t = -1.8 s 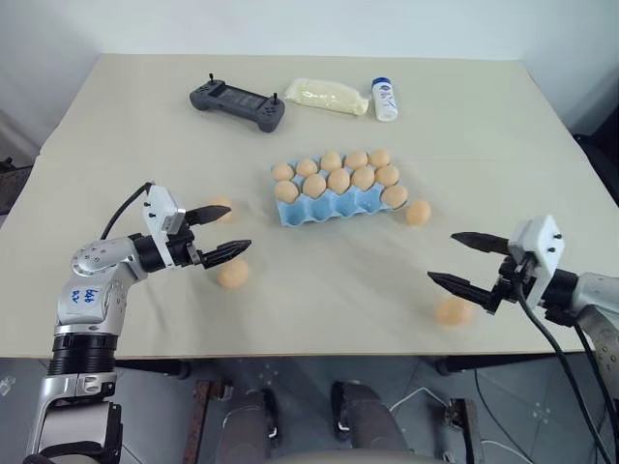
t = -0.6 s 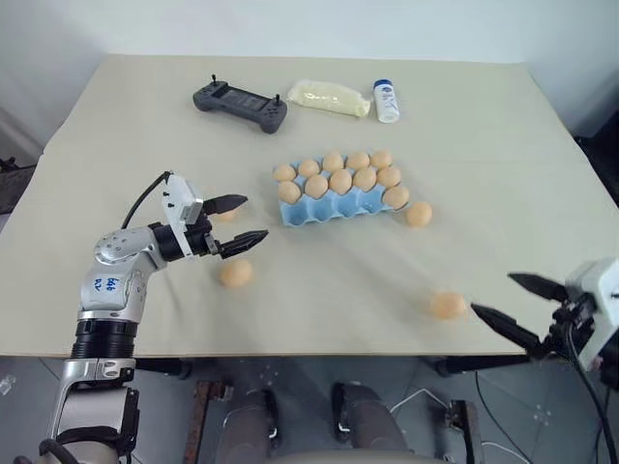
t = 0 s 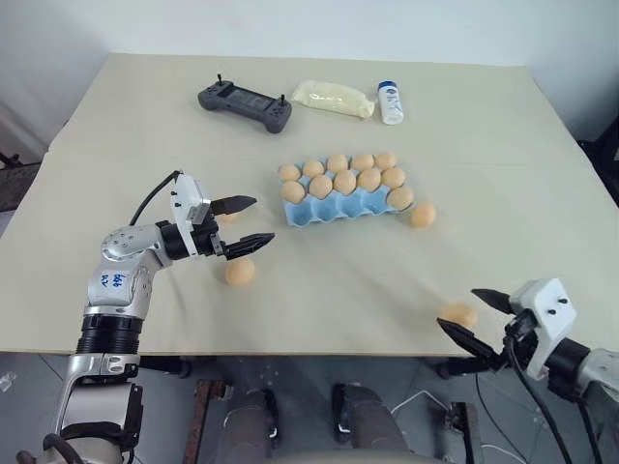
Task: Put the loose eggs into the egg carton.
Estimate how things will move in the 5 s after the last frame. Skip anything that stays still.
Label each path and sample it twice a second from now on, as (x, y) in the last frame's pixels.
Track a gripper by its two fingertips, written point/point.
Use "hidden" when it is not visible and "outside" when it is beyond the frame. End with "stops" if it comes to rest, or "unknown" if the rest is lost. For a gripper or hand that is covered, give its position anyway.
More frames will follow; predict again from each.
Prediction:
brown egg: (458, 316) (455, 310) (458, 281) (396, 198) (374, 187) (370, 191) (367, 196) (362, 195) (364, 195) (362, 195) (358, 194)
brown egg: (423, 216) (422, 215) (417, 213) hidden hidden hidden (415, 211) (411, 209) (413, 210) (419, 209) (392, 196)
brown egg: (240, 272) (238, 273) (235, 273) (235, 274) (231, 275) (232, 275) (232, 276) (229, 275) stops
brown egg: (227, 210) (226, 210) (221, 210) (221, 209) (216, 209) (216, 209) (217, 210) (213, 211) (214, 211) (213, 210) (208, 211)
left gripper: (257, 200)/(275, 235) (255, 201)/(275, 236) (253, 202)/(274, 236) (255, 218)/(273, 255) (241, 220)/(261, 255) (236, 217)/(259, 252) (232, 213)/(257, 248) (254, 210)/(274, 248) (257, 211)/(275, 251) (247, 215)/(268, 254) (238, 218)/(261, 256)
right gripper: (471, 290)/(436, 319) (464, 291)/(432, 316) (454, 267)/(433, 282) (398, 184)/(373, 201) (378, 175)/(357, 190) (414, 191)/(388, 212) (451, 207)/(419, 234) (477, 233)/(442, 258) (438, 199)/(406, 222) (428, 195)/(401, 213) (398, 184)/(373, 201)

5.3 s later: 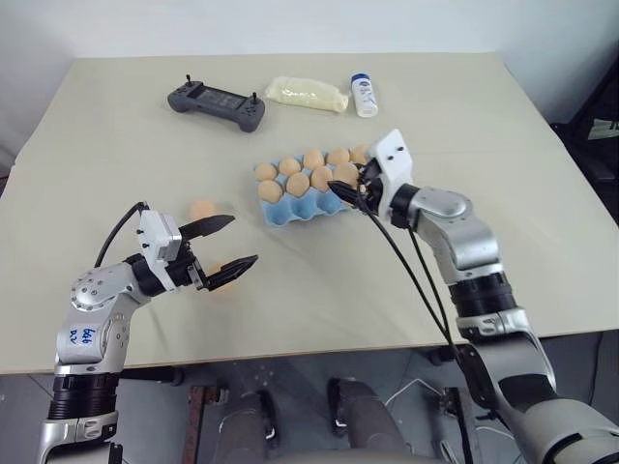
brown egg: (346, 176) (331, 185) (329, 198) (326, 200) (326, 200) (327, 200) (328, 200) (331, 200) stops
brown egg: (221, 276) (221, 276) (220, 276) (220, 277) (222, 277) (226, 277) (233, 269) (263, 226) (295, 204) (306, 201) (307, 204)
left gripper: (235, 218)/(258, 256) (220, 209)/(248, 246) (195, 198)/(232, 229) (161, 218)/(210, 229) (168, 241)/(217, 246) (193, 255)/(235, 260) (218, 257)/(254, 263) (249, 217)/(280, 222) (282, 195)/(312, 201) (291, 192)/(324, 201) (285, 191)/(330, 205)
right gripper: (352, 165)/(327, 183) (345, 167)/(323, 191) (352, 166)/(331, 201) (359, 193)/(354, 236) (355, 206)/(358, 250) (350, 214)/(355, 257) (347, 218)/(353, 261) (355, 215)/(359, 258) (366, 215)/(367, 259) stops

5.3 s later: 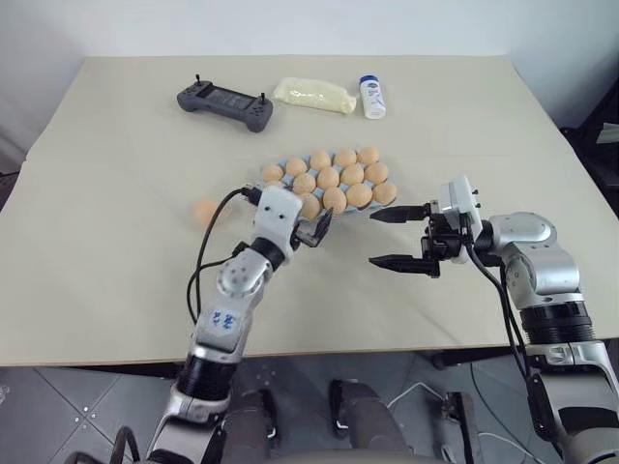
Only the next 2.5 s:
brown egg: (207, 213) (211, 210) (208, 211) (211, 211) (241, 202) (279, 191)
left gripper: (281, 190)/(333, 208) (177, 232)/(225, 245) (161, 206)/(210, 213) (191, 202)/(228, 208) (230, 192)/(262, 203) (270, 179)/(299, 196)

